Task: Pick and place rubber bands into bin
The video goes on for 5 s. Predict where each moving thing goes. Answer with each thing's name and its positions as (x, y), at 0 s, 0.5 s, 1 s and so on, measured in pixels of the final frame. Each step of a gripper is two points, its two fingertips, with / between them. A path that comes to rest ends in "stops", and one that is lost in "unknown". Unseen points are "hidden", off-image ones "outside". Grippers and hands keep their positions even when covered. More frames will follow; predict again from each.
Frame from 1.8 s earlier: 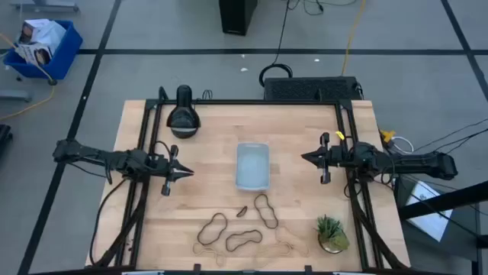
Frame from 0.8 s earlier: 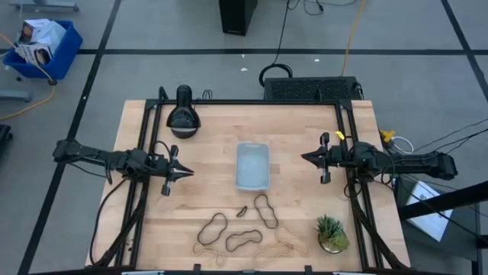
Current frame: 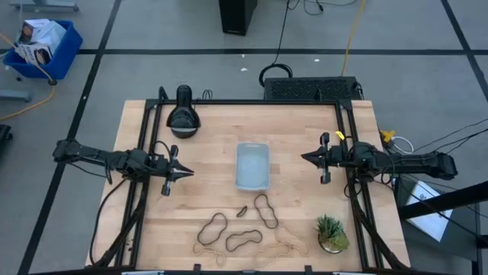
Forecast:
robot's left gripper: (194, 172)/(194, 174) (194, 172)/(194, 174) (194, 172)/(194, 174) (194, 172)/(194, 174) (194, 172)/(194, 174) (194, 172)/(194, 174) (193, 171)/(193, 173) (192, 168)/(192, 171) (188, 148)/(189, 150) stops
robot's right gripper: (301, 158)/(301, 158) (301, 158)/(301, 158) (301, 158)/(301, 158) (301, 158)/(301, 158) (301, 158)/(301, 158) (301, 158)/(301, 158) (301, 158)/(301, 158) (300, 156)/(300, 155) (287, 183)/(286, 175) (284, 223)/(282, 214) (286, 237)/(284, 228)

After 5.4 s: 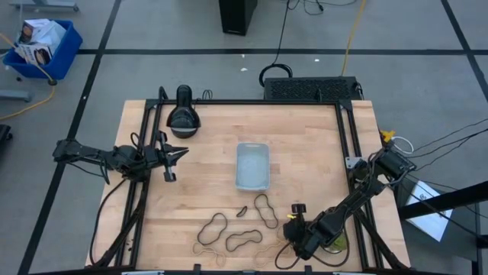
tan rubber band: (292, 241) (288, 235) (282, 208) (264, 178) (249, 166) (246, 165) (242, 169) stops
robot's left gripper: (188, 148)/(189, 150) (188, 148)/(189, 150) (188, 148)/(189, 150) (188, 148)/(189, 150) (189, 148)/(190, 151) (189, 149)/(190, 151) (189, 149)/(190, 151) (189, 149)/(190, 151) (188, 148)/(189, 150) (197, 159)/(197, 161) (207, 191)/(207, 191)
robot's right gripper: (290, 234)/(289, 225) (287, 229)/(287, 228) (281, 202)/(281, 202) (270, 166)/(270, 166) (251, 156)/(251, 156) (251, 159)/(251, 157) (253, 156)/(255, 147) (276, 151)/(276, 151) (300, 153)/(300, 153) (300, 156)/(300, 156) (300, 157)/(300, 157)

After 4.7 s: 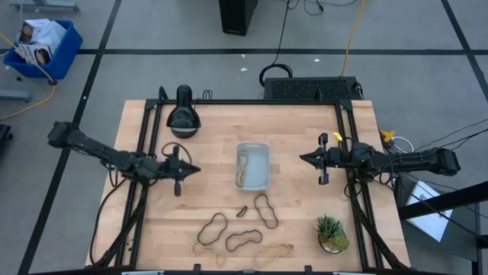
black rubber band: (212, 229) (212, 229) (212, 229) (212, 229) (215, 212) (209, 197) (201, 171) (213, 168) (253, 169) stops
robot's left gripper: (201, 171)/(201, 171) (212, 202)/(212, 204) (213, 206)/(213, 218) (217, 207)/(217, 220) (216, 211)/(216, 211) (210, 186)/(210, 186) (202, 171)/(202, 171) (218, 157)/(218, 157) (257, 156)/(257, 156) (256, 159)/(256, 160) (254, 155)/(254, 167)

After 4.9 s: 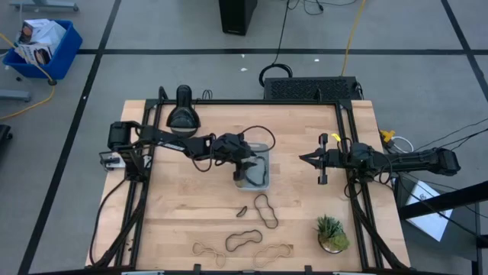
black rubber band: (266, 211) (266, 211) (266, 211) (266, 211) (266, 211) (266, 211) (266, 211) (266, 211) (266, 211) (267, 211) (273, 200)
robot's left gripper: (255, 156)/(255, 165) (242, 153)/(242, 160) (216, 166)/(216, 166) (201, 167)/(201, 167) (202, 162)/(202, 162) (202, 153)/(202, 156) stops
robot's right gripper: (299, 158)/(299, 158) (299, 158)/(299, 158) (299, 158)/(299, 158) (299, 158)/(299, 158) (299, 158)/(299, 158) (294, 163)/(294, 163) (270, 195)/(270, 195) (275, 230)/(271, 221) (275, 231)/(271, 223) (272, 224)/(272, 223) (273, 212)/(272, 212)

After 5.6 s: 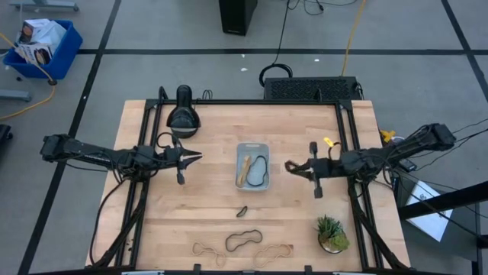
black rubber band: (292, 167) (280, 165) (268, 163) (256, 161) (256, 166) (256, 170) stops
robot's left gripper: (202, 153)/(202, 156) (202, 153)/(202, 156) (202, 153)/(202, 156) (202, 153)/(202, 156) (202, 153)/(202, 156) (202, 153)/(202, 156) (202, 154)/(202, 157) (202, 154)/(202, 157) (201, 153)/(202, 156) (201, 154)/(202, 157) (201, 176)/(201, 176)
robot's right gripper: (290, 171)/(290, 171) (298, 161)/(298, 161) (291, 159)/(291, 159) (255, 166)/(255, 166) (257, 167)/(257, 167) (255, 172)/(256, 162) (261, 162)/(261, 160) (289, 153)/(289, 153) (299, 153)/(299, 153) stops

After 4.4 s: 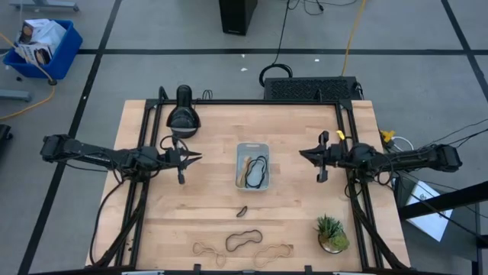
tan rubber band: (209, 254) (209, 254) (209, 254) (209, 254) (209, 254) (209, 254) (209, 252) (205, 222) (205, 200) (210, 187) (215, 174)
robot's left gripper: (201, 154)/(202, 157) (202, 169)/(202, 170) (203, 192)/(203, 192) (208, 227)/(208, 231) (202, 233)/(200, 248) (200, 233)/(198, 247) (196, 243)/(196, 244) (199, 214)/(199, 214) (199, 193)/(198, 194) (193, 181)/(193, 181) (211, 168)/(211, 168)

